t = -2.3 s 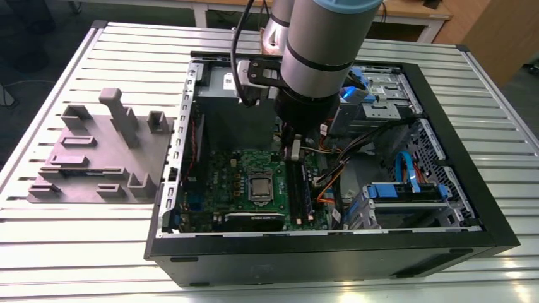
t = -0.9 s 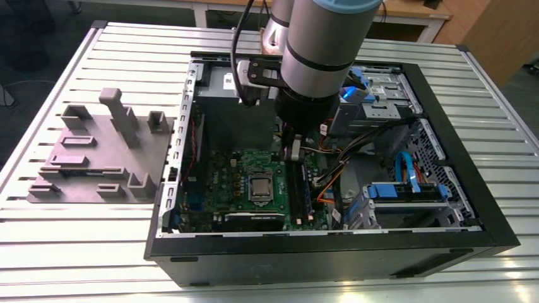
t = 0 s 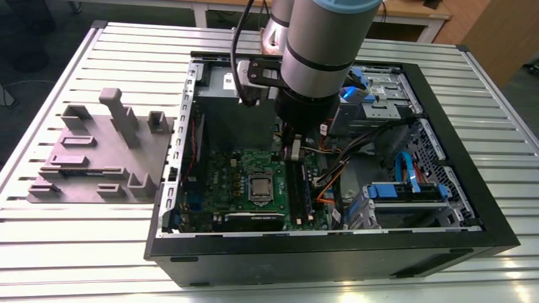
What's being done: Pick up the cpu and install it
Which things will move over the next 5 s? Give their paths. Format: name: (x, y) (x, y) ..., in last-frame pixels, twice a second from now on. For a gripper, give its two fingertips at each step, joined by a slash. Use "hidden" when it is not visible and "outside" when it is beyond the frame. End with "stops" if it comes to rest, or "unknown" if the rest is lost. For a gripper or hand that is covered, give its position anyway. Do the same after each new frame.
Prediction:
gripper: (288, 159)/(288, 159) (288, 159)/(288, 159) (286, 160)/(286, 160) (284, 162)/(284, 162) (283, 163)/(283, 163) (283, 166)/(283, 166) (283, 166)/(283, 166) (282, 167)/(282, 167) (282, 169)/(282, 169) stops

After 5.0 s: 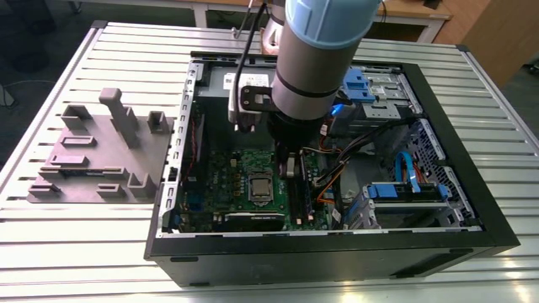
gripper: (282, 173)/(282, 173) (282, 176)/(282, 176) (282, 179)/(282, 180) (282, 184)/(282, 185) (282, 187)/(282, 187) (282, 191)/(282, 191) (282, 194)/(282, 194) (281, 196)/(281, 196) stops

